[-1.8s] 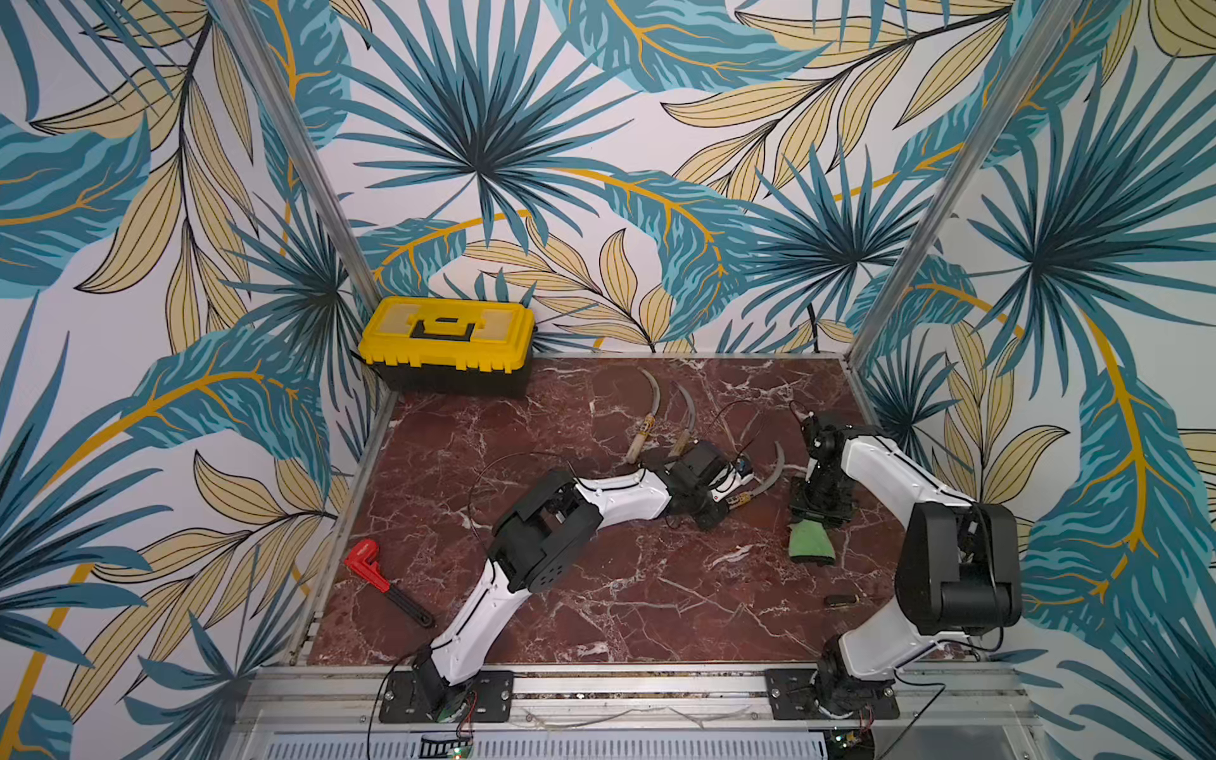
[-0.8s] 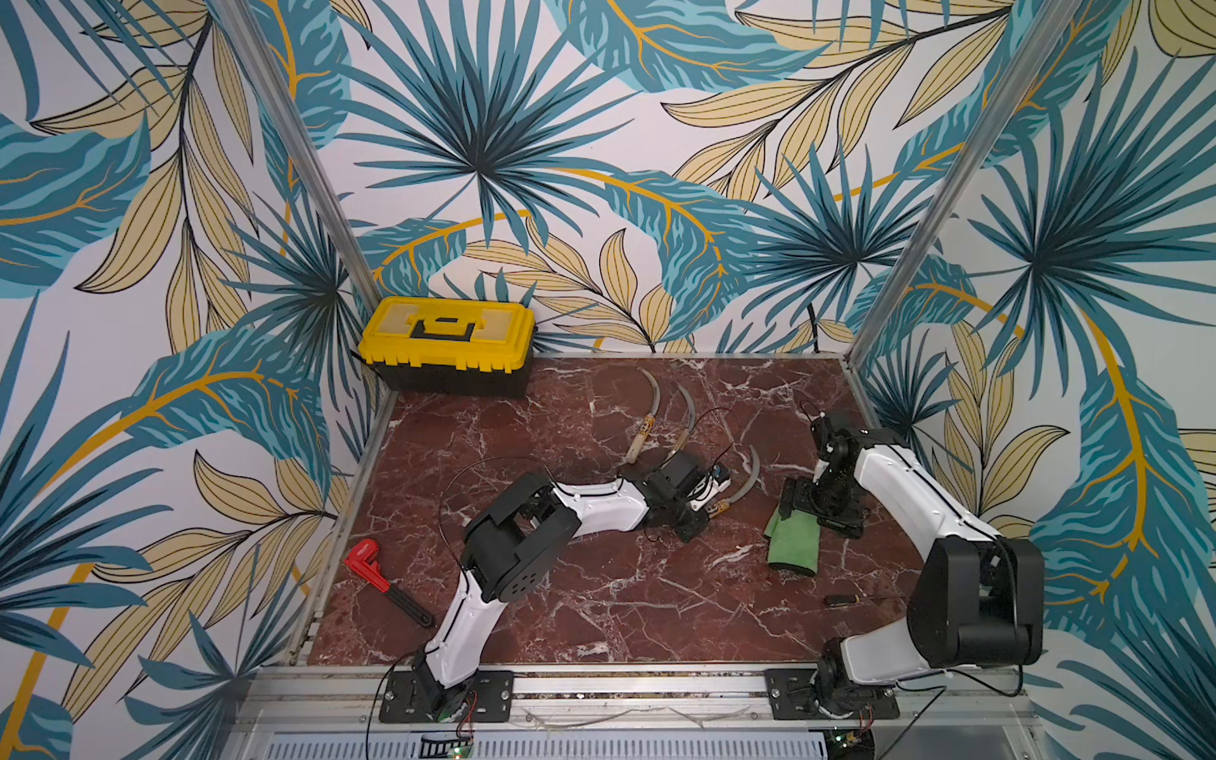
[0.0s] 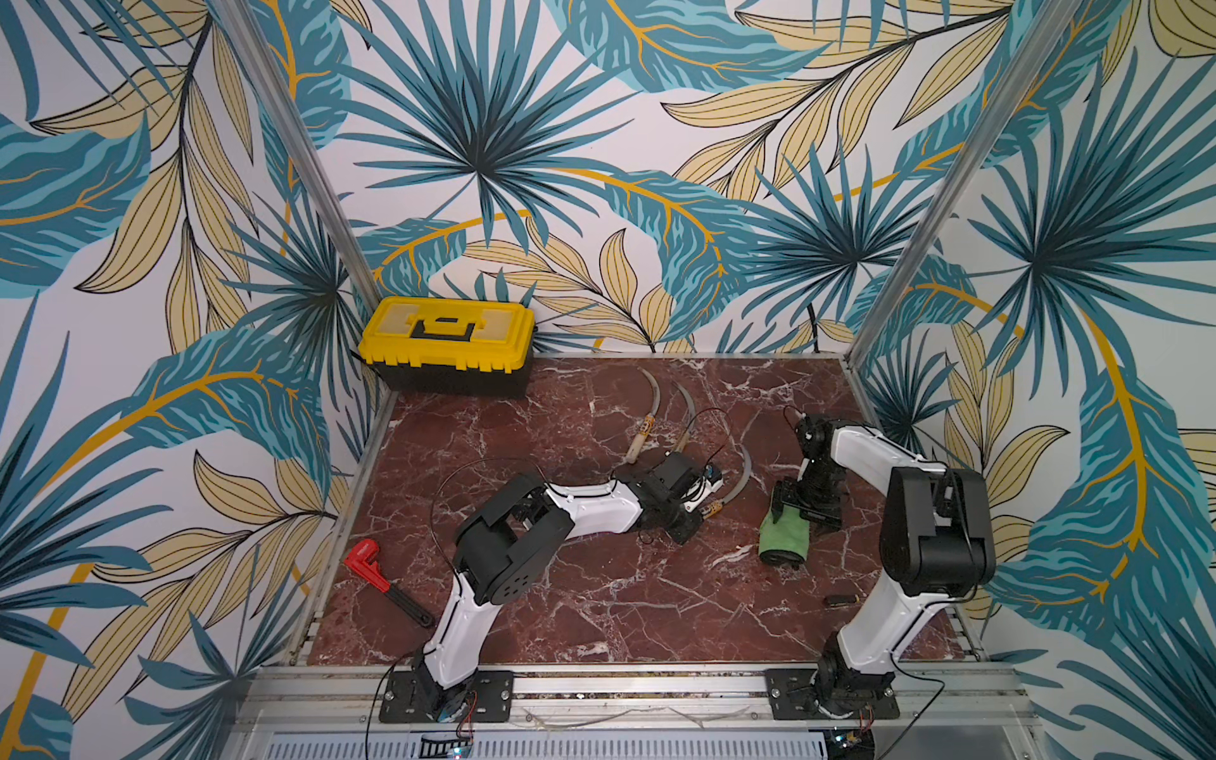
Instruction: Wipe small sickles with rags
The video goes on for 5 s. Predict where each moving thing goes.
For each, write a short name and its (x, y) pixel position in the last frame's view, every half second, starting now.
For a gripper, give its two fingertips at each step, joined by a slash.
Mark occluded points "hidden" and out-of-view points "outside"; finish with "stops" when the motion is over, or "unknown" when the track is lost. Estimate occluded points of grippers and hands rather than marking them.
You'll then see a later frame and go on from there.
green rag: (785, 530) (785, 519) (769, 516) (753, 514) (737, 511) (738, 517) (739, 522) (740, 517) (745, 480) (742, 485) (731, 509)
small sickle with wooden handle: (718, 502) (718, 502) (716, 507) (714, 512) (712, 517) stops
robot's right gripper: (776, 522)/(814, 534) (785, 510)/(792, 513) (781, 469)/(788, 470) (753, 478)/(759, 479) (738, 505)/(745, 505) (750, 466)/(757, 467) (755, 476)/(762, 476) (734, 522)/(741, 521) (750, 458)/(757, 459) (748, 485)/(754, 485) (731, 503)/(737, 505)

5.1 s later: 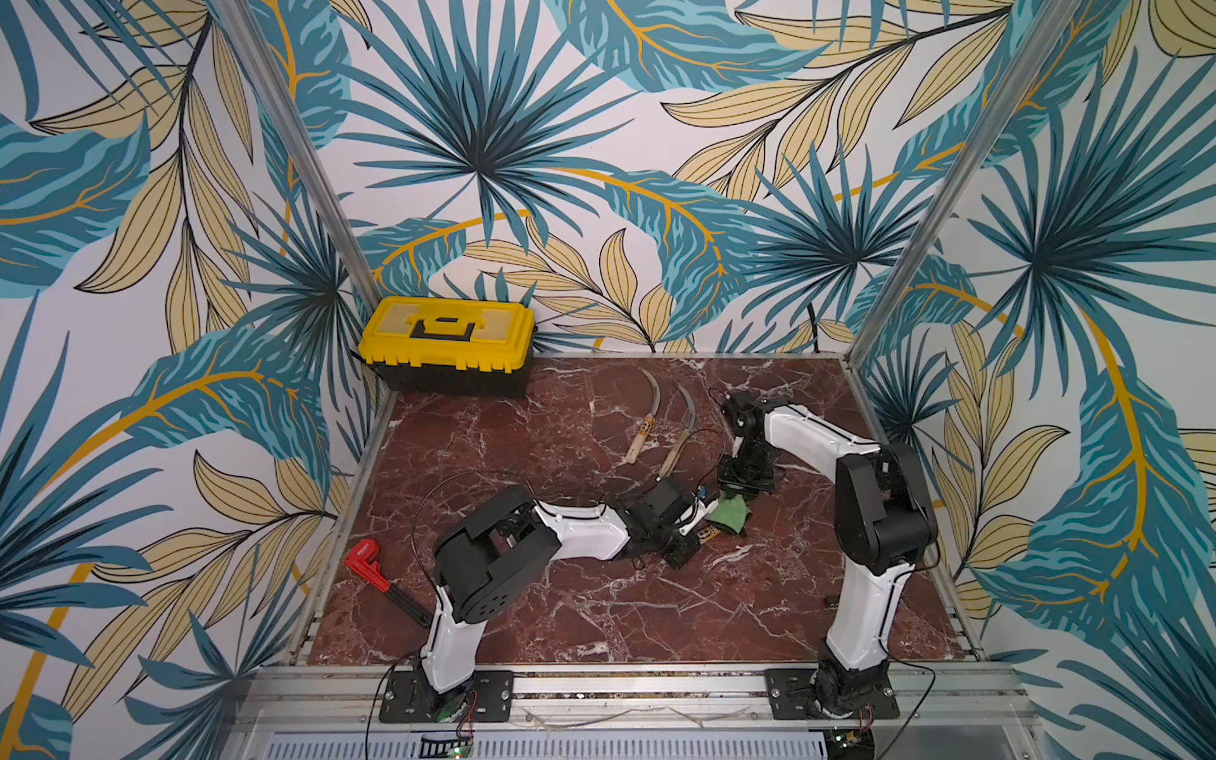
green rag: (730, 509) (742, 455) (760, 455) (771, 478) (780, 484) (780, 479) (756, 452) (719, 422) (707, 423) (703, 441) (714, 457)
small sickle with wooden handle: (714, 526) (710, 522) (706, 522) (705, 522) (709, 522) (694, 483) (691, 445) (688, 423) (691, 413) (692, 403) (674, 390)
robot's left gripper: (690, 539)/(697, 546) (682, 542)/(689, 549) (694, 528)/(703, 538) (694, 531)/(703, 542) (703, 538)/(705, 540) (690, 507)/(696, 512) (691, 456)/(697, 457) (689, 430)/(694, 429) (693, 424)/(697, 423) (693, 412)/(696, 412) (674, 395)/(678, 394)
robot's right gripper: (728, 500)/(735, 502) (744, 434)/(750, 438) (766, 442)/(772, 445) (779, 467)/(786, 471) (786, 477)/(793, 480) (785, 471)/(792, 474) (758, 447)/(764, 448) (712, 417)/(718, 418) (695, 419)/(700, 419) (694, 435)/(700, 435) (703, 459)/(708, 459)

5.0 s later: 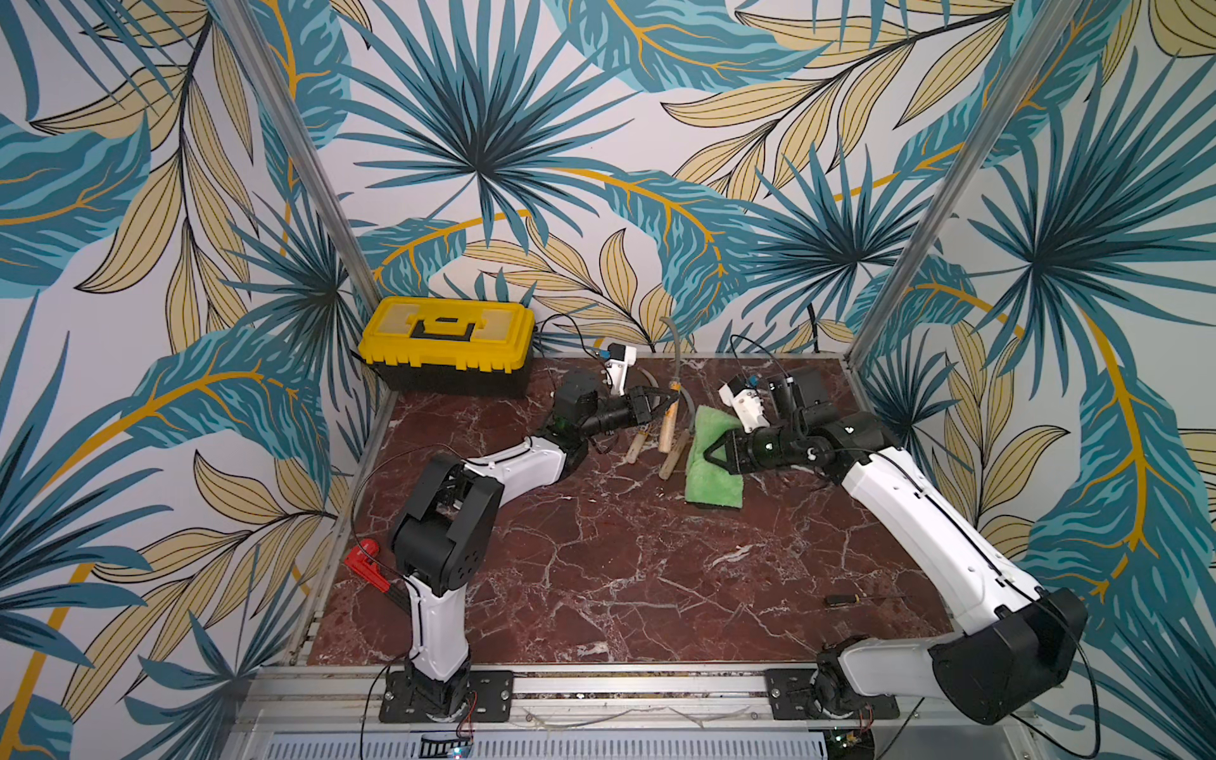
green rag: (714, 458) (695, 420) (684, 450) (699, 408) (688, 421) (704, 455) (725, 490) (730, 515) stops
small sickle with wooden handle: (673, 389) (668, 402) (671, 394) (668, 397) (665, 396) (660, 406) (656, 418) stops
robot's left gripper: (674, 396)/(677, 395) (667, 410)/(670, 409) (673, 398)/(676, 396) (671, 402)/(672, 400) (668, 406)/(670, 404) (672, 388)/(673, 386) (656, 427)/(658, 425) (655, 431)/(657, 429) stops
robot's right gripper: (706, 455)/(711, 455) (685, 409)/(690, 409) (673, 444)/(677, 444) (701, 410)/(706, 411) (678, 409)/(683, 410) (674, 480)/(678, 481) (719, 483)/(729, 485) (720, 503)/(744, 507) (732, 499)/(767, 503) (725, 472)/(758, 479) (678, 419)/(702, 430)

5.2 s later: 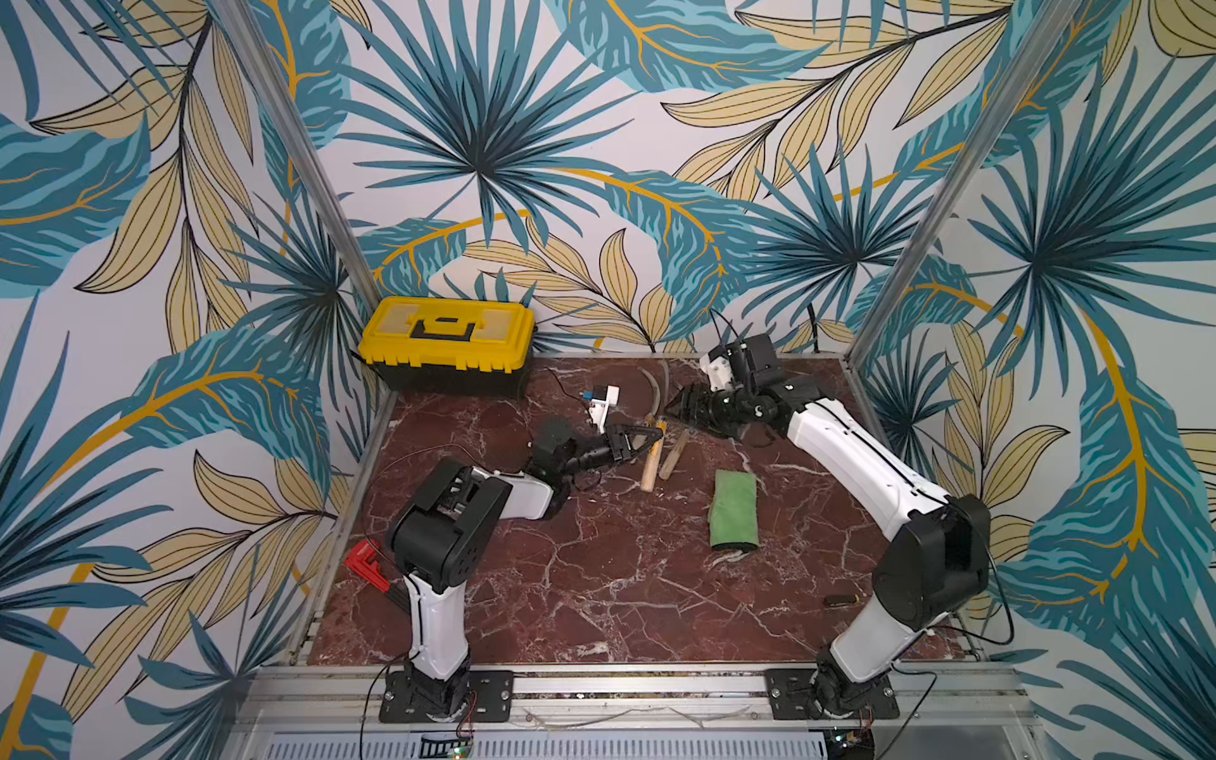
green rag: (733, 511) (733, 511) (733, 511) (733, 511) (733, 511) (733, 511) (733, 511) (733, 511) (732, 510) (731, 507) (728, 475)
small sickle with wooden handle: (657, 427) (657, 427) (659, 422) (663, 413) (663, 410) (662, 410) (651, 409) stops
robot's right gripper: (665, 411)/(687, 422) (652, 420)/(660, 424) (658, 415)/(665, 419) (662, 404)/(669, 408) (661, 398)/(668, 403) (662, 396)/(682, 406) (743, 451)/(773, 462) (740, 500)/(768, 511) (727, 501)/(755, 512) (731, 505)/(741, 509) (731, 466)/(735, 468)

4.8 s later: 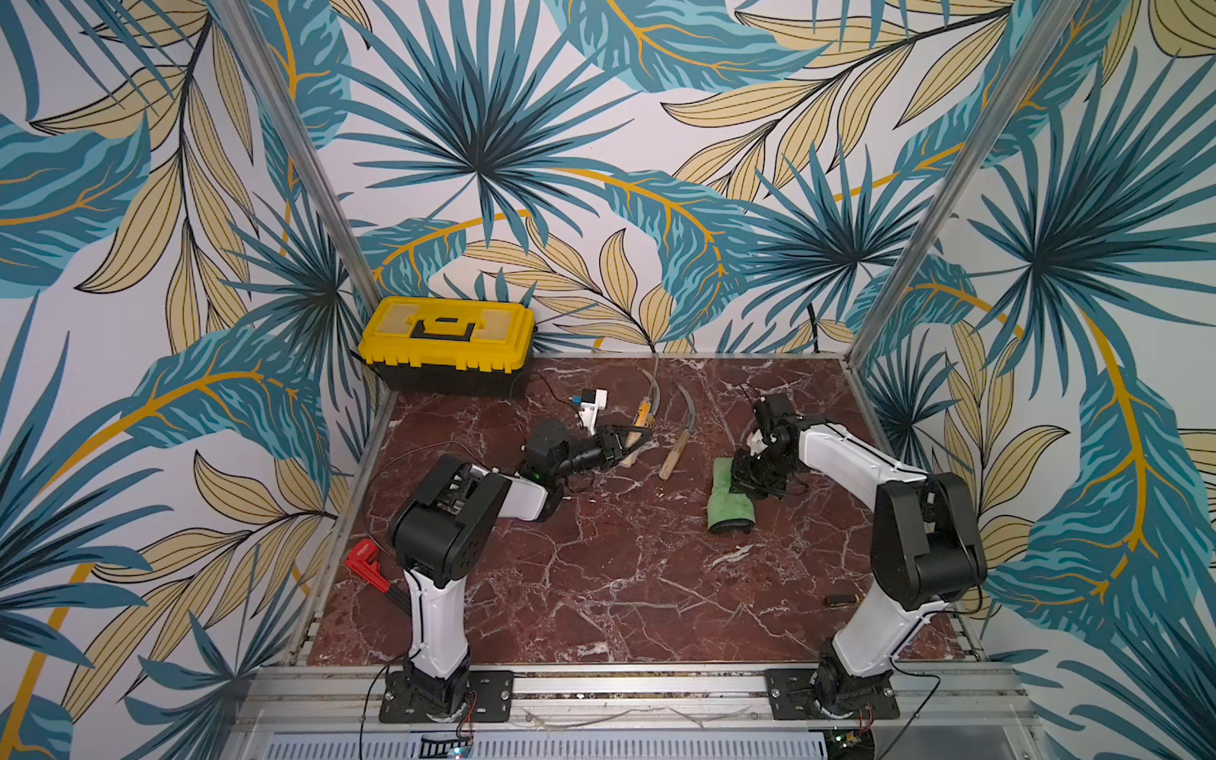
green rag: (730, 498) (724, 430) (716, 396) (709, 379) (694, 372) (692, 375) (701, 379) (692, 367) (679, 354) (676, 364) (683, 376)
small sickle with wooden handle: (644, 405) (663, 418) (672, 424) (673, 423) (668, 416) (664, 415) (663, 421) (665, 423) (666, 422) (664, 411) (662, 408)
robot's left gripper: (648, 434)/(650, 432) (666, 443)/(667, 441) (676, 454)/(677, 451) (678, 453)/(679, 451) (681, 448)/(682, 446) (675, 439)/(676, 437) (674, 450)/(675, 447) (676, 455)/(676, 452) (679, 457)/(680, 454) (680, 444)/(680, 442) (675, 441)/(675, 438)
robot's right gripper: (732, 491)/(737, 493) (726, 422)/(731, 424) (722, 391)/(726, 394) (710, 365)/(714, 367) (690, 364)/(694, 365) (684, 396)/(688, 397) (708, 377)/(712, 378) (688, 349)/(691, 351) (675, 351)/(677, 353) (664, 370)/(666, 371) (693, 367)/(696, 368)

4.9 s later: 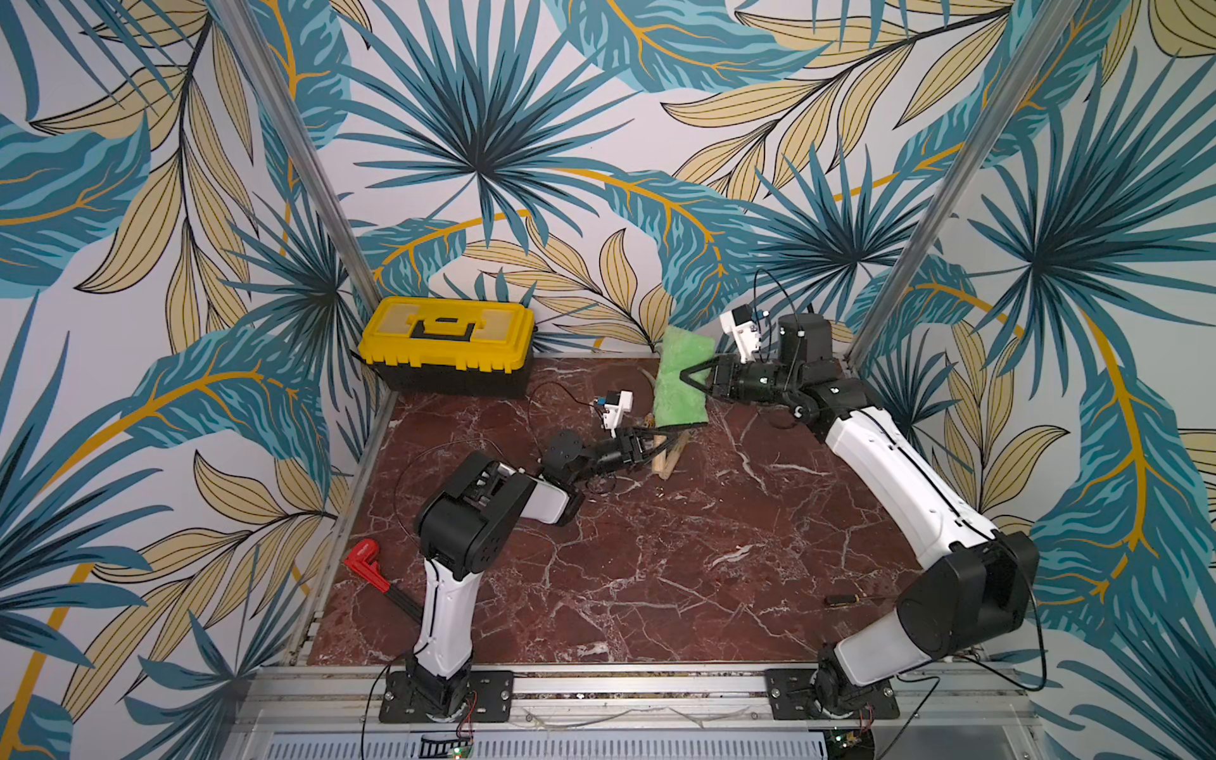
green rag: (684, 378) (680, 367) (679, 355) (682, 344) (683, 353) (676, 375) (693, 388) (686, 373) (674, 366) (682, 370) (692, 392)
small sickle with wooden handle: (661, 407) (667, 413) (670, 417) (671, 416) (671, 411) (666, 412) (663, 412) (674, 426) (682, 435) (682, 429) (673, 420)
robot's left gripper: (676, 439)/(677, 436) (679, 447)/(679, 445) (683, 450)/(683, 448) (687, 449)/(687, 447) (689, 443)/(689, 441) (691, 440)/(691, 438) (686, 441)/(686, 438) (697, 461)/(697, 459) (703, 468)/(703, 466) (706, 464)/(706, 462) (694, 452)/(694, 450)
robot's right gripper: (682, 374)/(685, 376) (688, 362)/(691, 364) (676, 342)/(678, 344) (680, 341)/(681, 343) (681, 346)/(683, 349) (664, 381)/(667, 382) (695, 397)/(698, 398) (684, 368)/(687, 370) (671, 358)/(674, 360) (680, 363)/(683, 365) (683, 393)/(685, 394)

